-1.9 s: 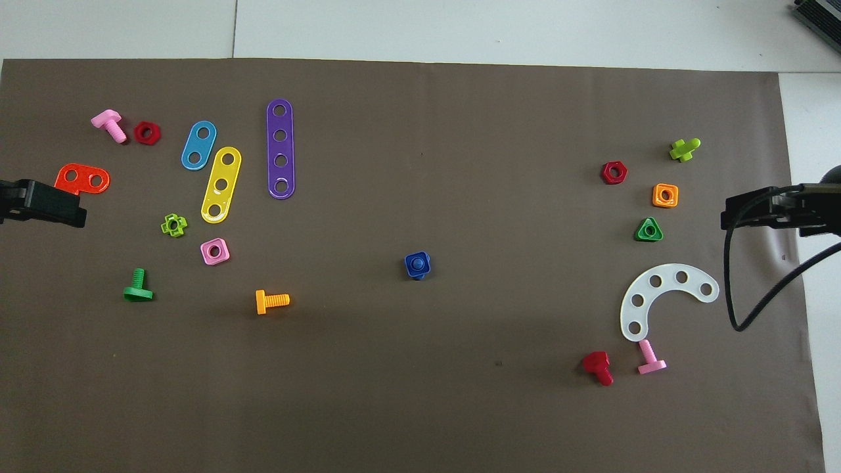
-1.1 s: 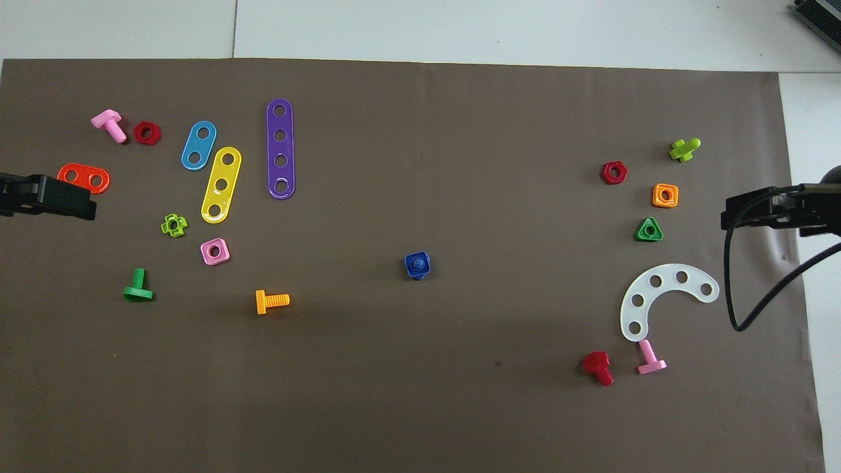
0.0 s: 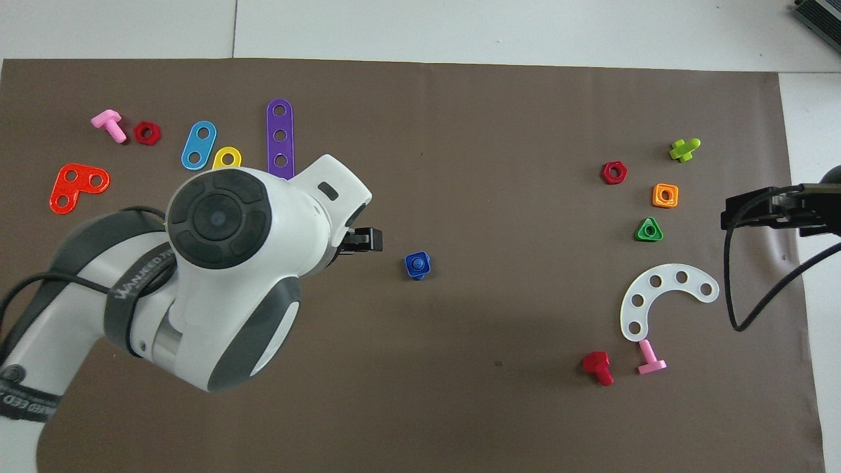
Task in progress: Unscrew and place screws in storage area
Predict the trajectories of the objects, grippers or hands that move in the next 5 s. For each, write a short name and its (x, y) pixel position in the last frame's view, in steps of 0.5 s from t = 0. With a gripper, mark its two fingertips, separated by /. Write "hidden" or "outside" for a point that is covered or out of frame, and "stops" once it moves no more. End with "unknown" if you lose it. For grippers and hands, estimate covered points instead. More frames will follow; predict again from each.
blue square nut: (417, 264) (417, 264) (417, 264) hidden hidden hidden hidden hidden (334, 217) (285, 228) (271, 234)
robot's left gripper: (353, 238)/(293, 240) (393, 250)/(339, 253) (421, 249)/(374, 254) (433, 247)/(392, 252) (430, 254)/(398, 258) (428, 254)/(401, 257) (428, 248)/(405, 251) (422, 241)/(397, 245) (367, 217)/(343, 220) (285, 215)/(262, 215) (279, 228)/(256, 226)

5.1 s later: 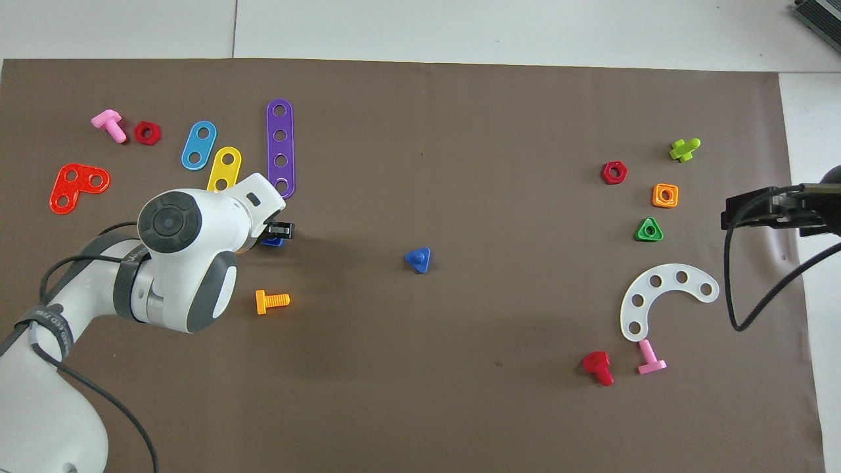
robot's left gripper: (280, 227)/(250, 225) (271, 212)/(223, 210) (192, 209)/(131, 202) (102, 182)/(25, 172) (87, 199)/(9, 191) (90, 207)/(13, 199) stops
robot's right gripper: (802, 226)/(727, 220) (802, 226)/(727, 220) (802, 226)/(727, 220) (802, 226)/(727, 220) (802, 226)/(727, 220) (799, 225)/(724, 221) (694, 222)/(622, 220) (505, 226)/(447, 221) (450, 243)/(400, 241) (441, 256)/(400, 256) (432, 262)/(406, 262)

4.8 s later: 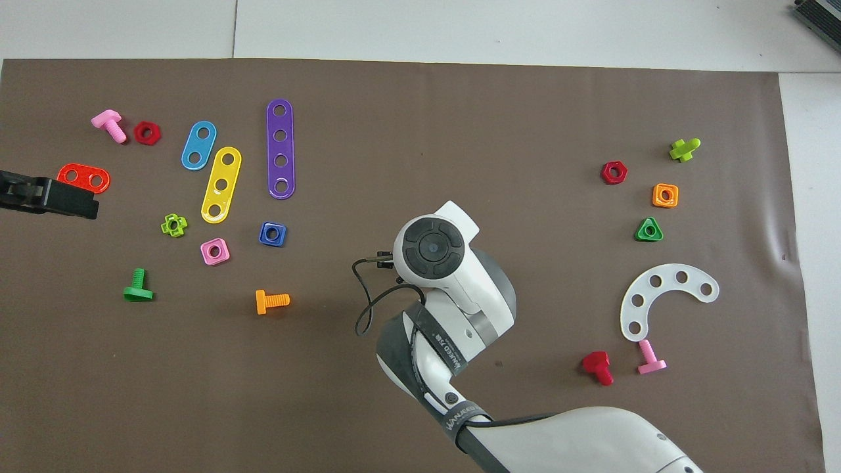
blue triangular-head screw: hidden hidden hidden hidden hidden hidden hidden hidden (632, 207) (642, 214) (611, 228)
robot's right gripper: (432, 262)/(404, 262) (431, 262)/(407, 262) (430, 261)/(406, 262) (431, 260)/(408, 260) (431, 257)/(409, 258) (426, 257)/(415, 258) (438, 244)/(429, 244) (542, 204)/(530, 204) (663, 194)/(651, 194) (651, 207)/(640, 208) (616, 223)/(607, 224)

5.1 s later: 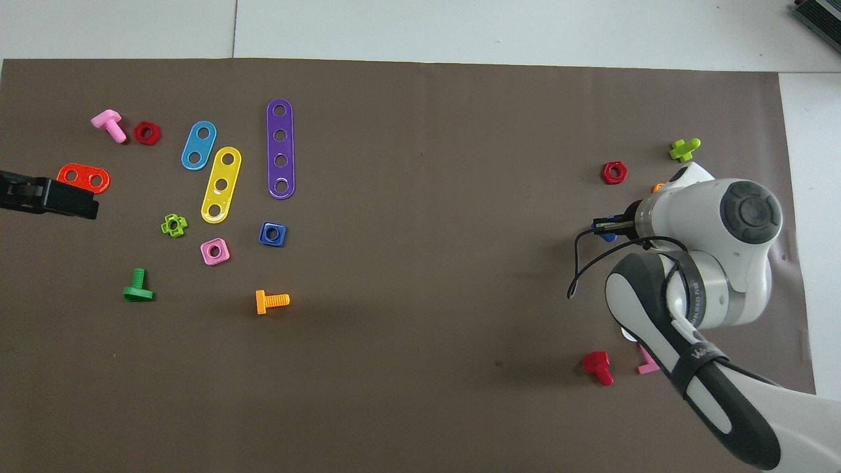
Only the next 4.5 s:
robot's right gripper: (614, 224)/(605, 225) (609, 230)/(599, 230) (619, 220)/(580, 221) (669, 197)/(617, 195) (756, 204)/(691, 198) (828, 219)/(754, 210) (815, 239)/(742, 230) (800, 238)/(726, 233) stops

